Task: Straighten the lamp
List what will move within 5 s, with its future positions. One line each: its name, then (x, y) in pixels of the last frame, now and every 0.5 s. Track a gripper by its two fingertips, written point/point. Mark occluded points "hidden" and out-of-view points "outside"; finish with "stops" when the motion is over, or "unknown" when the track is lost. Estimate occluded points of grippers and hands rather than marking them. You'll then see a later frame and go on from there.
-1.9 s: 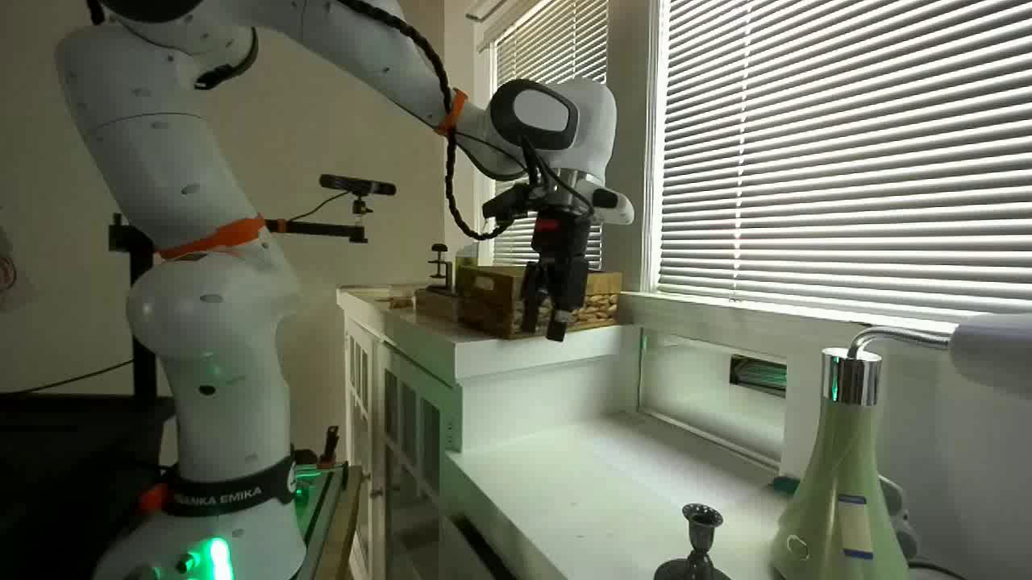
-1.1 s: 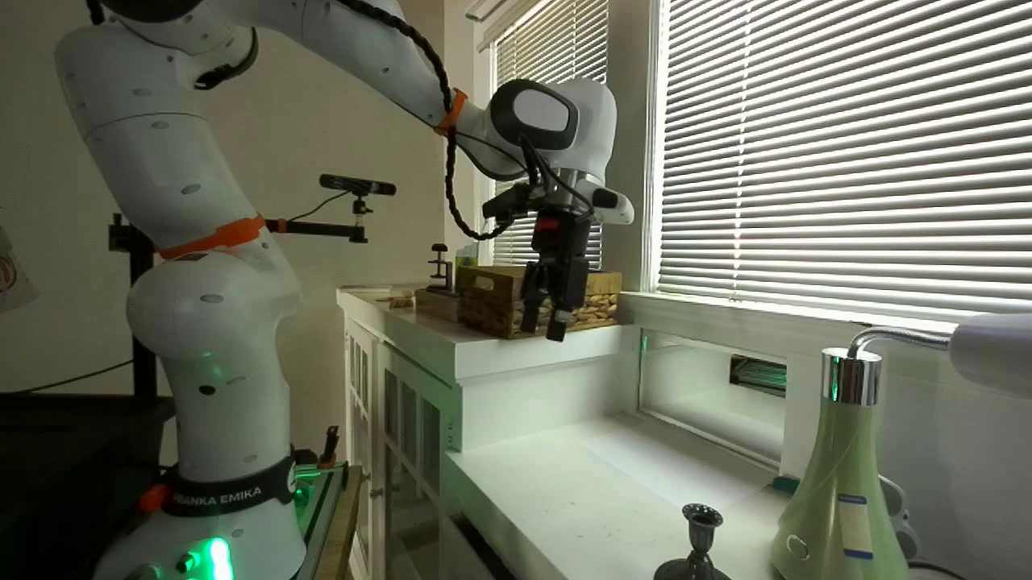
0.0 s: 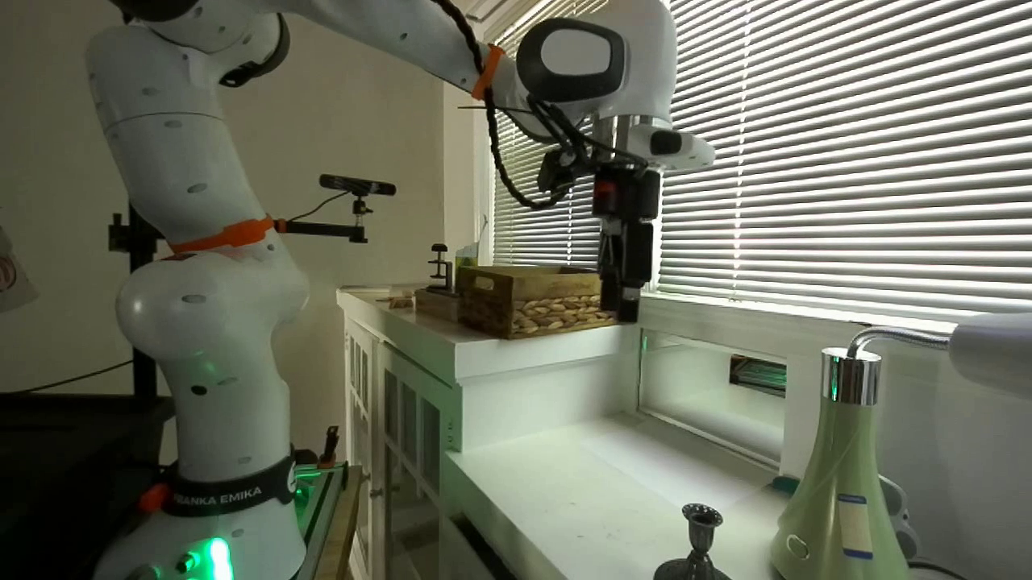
gripper: (625, 324)/(607, 314) (725, 272)/(711, 258) (811, 271)/(811, 245) (831, 309)/(859, 269) (841, 304)/(870, 262) (897, 310)/(949, 262) (888, 326)/(961, 279) (897, 351)/(981, 304) (926, 364)/(973, 339) (943, 353)/(968, 339) (943, 353)/(963, 342)

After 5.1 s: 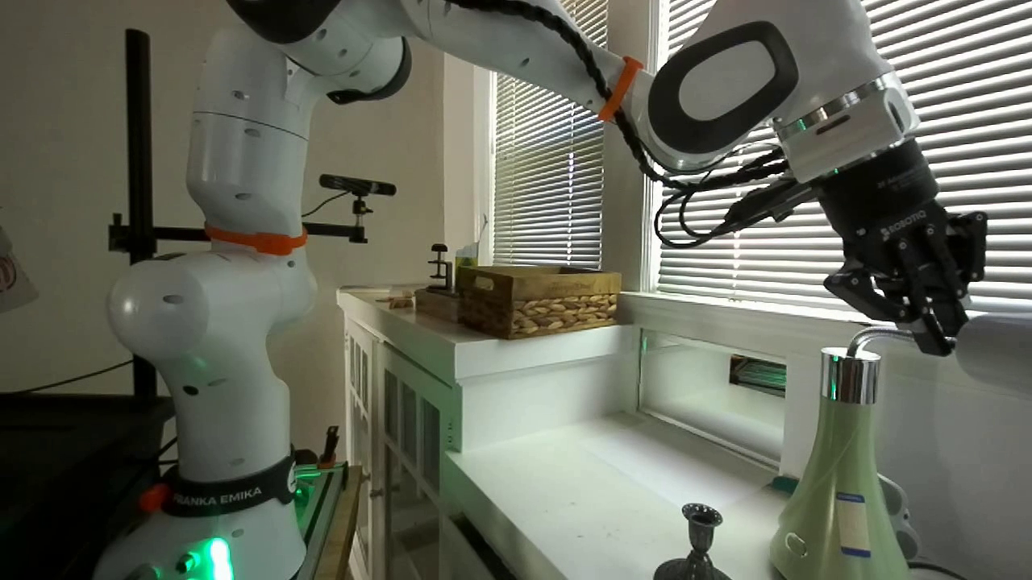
green gooseneck desk lamp: (871, 461) (871, 461) (864, 461) (856, 459) (846, 457) (842, 451) (841, 445) (842, 440) (844, 435) stops
gripper: (941, 354)/(964, 342) (936, 358)/(959, 346) (948, 357)/(961, 349) (966, 343)/(973, 336) (971, 329)/(974, 323) (962, 309)/(962, 305) (936, 301)/(938, 296) (926, 300)/(932, 294) (920, 292)/(926, 287) (924, 270)/(927, 266) (933, 245)/(937, 240)

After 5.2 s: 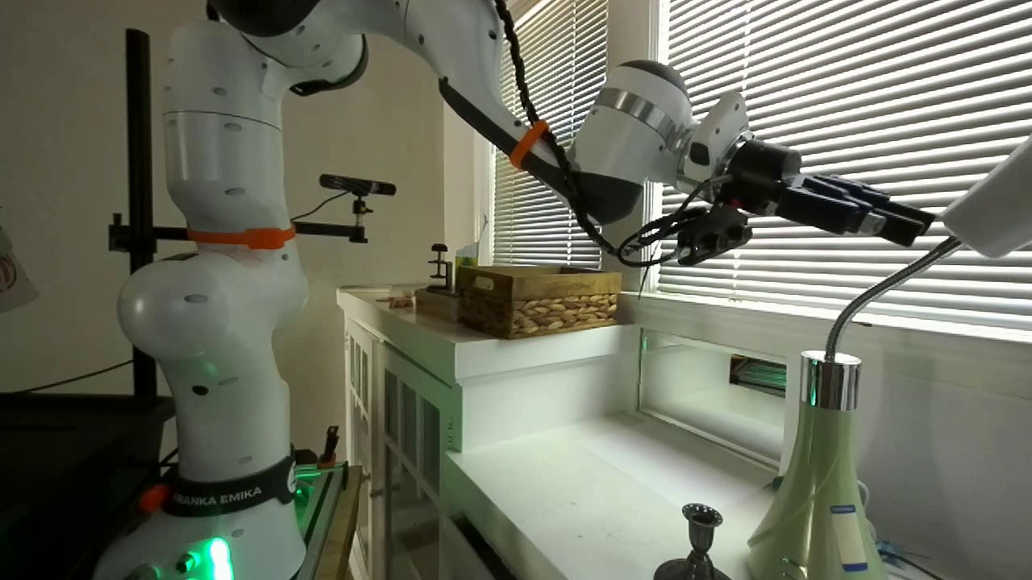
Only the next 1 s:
gripper: (921, 231)/(931, 223) (805, 267)/(840, 250) (713, 270)/(758, 262)

